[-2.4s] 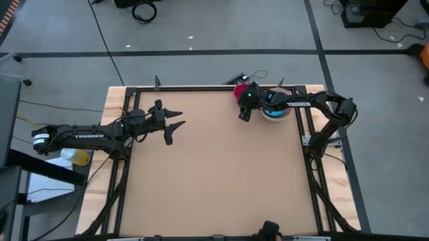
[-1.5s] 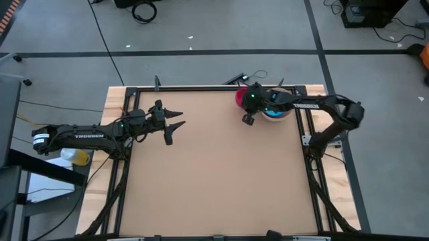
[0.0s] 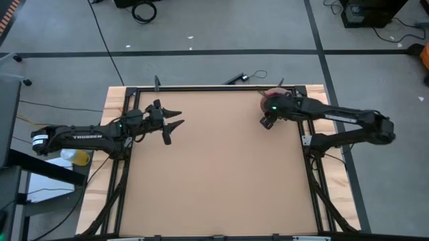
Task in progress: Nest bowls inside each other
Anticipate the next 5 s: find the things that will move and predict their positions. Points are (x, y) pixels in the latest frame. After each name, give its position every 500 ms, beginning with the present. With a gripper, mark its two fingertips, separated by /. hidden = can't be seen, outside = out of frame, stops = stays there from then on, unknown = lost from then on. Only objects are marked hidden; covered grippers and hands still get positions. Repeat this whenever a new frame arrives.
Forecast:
robot's left gripper: (182, 113)/(184, 120) (178, 119)/(179, 126) (187, 129)/(188, 136) (170, 135)/(171, 143) (166, 137)/(167, 145) (165, 137)/(166, 144) (163, 139)/(164, 146) (165, 140)/(165, 140) (165, 142)/(165, 142) (158, 137)/(158, 137) (160, 140)/(160, 140)
robot's right gripper: (266, 113)/(271, 108) (252, 124)/(253, 116) (246, 142)/(245, 134) (257, 146)/(255, 138) (260, 145)/(259, 138) (260, 144)/(259, 137) (262, 144)/(261, 137) (261, 142)/(261, 141) (262, 141)/(262, 140) (267, 141)/(267, 141) (268, 142)/(268, 142)

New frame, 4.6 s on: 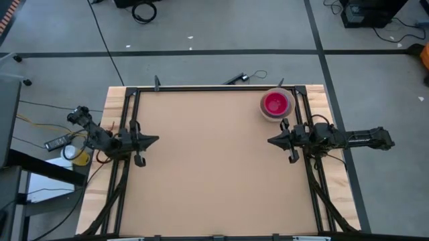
robot's left gripper: (158, 137)/(158, 137) (160, 141)/(160, 141) stops

